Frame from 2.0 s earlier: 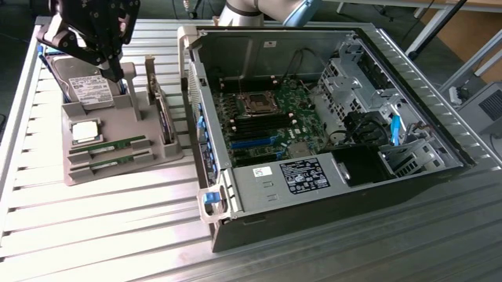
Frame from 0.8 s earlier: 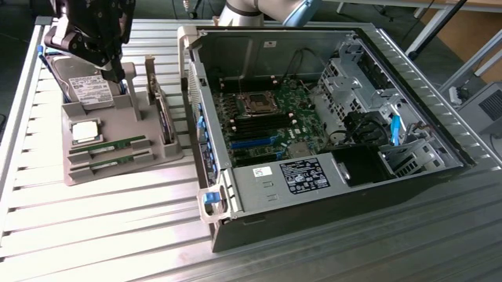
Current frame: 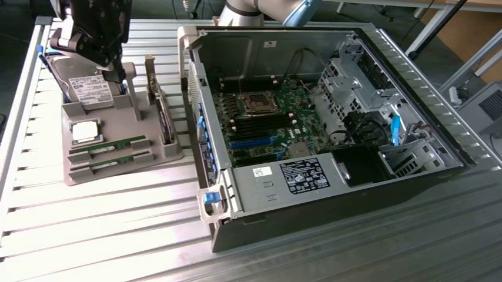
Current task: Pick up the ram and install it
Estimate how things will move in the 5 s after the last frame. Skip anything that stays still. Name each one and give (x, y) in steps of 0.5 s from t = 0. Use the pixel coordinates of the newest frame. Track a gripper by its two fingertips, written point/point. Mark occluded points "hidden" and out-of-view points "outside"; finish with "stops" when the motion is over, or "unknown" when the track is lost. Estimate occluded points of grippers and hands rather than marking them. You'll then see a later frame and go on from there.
robot gripper: (115, 81)/(115, 56) (115, 81)/(114, 55) (116, 81)/(113, 55) (116, 81)/(112, 55) (117, 82)/(111, 55) (115, 86)/(108, 54) (109, 95)/(105, 53) (111, 92)/(106, 53) (115, 88)/(108, 54) stops

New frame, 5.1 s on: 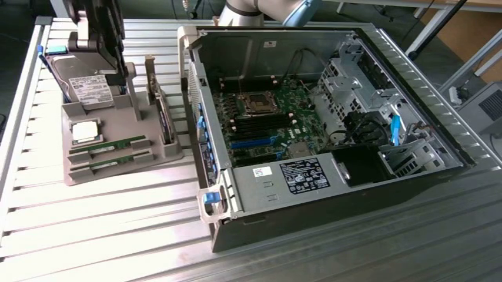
robot gripper: (117, 85)/(110, 55) (114, 80)/(108, 50) (107, 78)/(104, 49) (107, 78)/(103, 49) (108, 79)/(102, 50) (108, 80)/(103, 51) stops

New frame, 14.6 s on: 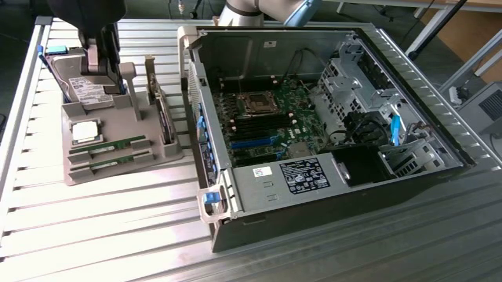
robot gripper: (113, 94)/(107, 65) (113, 95)/(107, 66) (113, 96)/(107, 67) (113, 96)/(108, 67) (114, 98)/(108, 69) (115, 99)/(109, 71) (116, 101)/(109, 72) (116, 102)/(110, 73) stops

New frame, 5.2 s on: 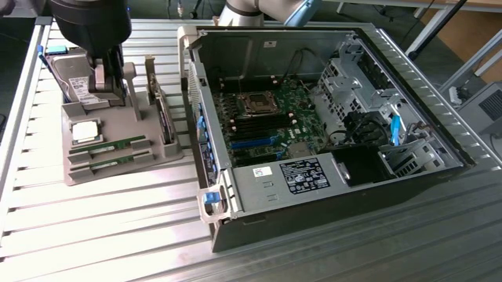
robot gripper: (117, 106)/(111, 77) (118, 110)/(111, 81) (118, 114)/(112, 85) (119, 116)/(113, 87) (119, 118)/(113, 89) (120, 118)/(113, 89) (120, 120)/(114, 91) (120, 121)/(114, 92) stops

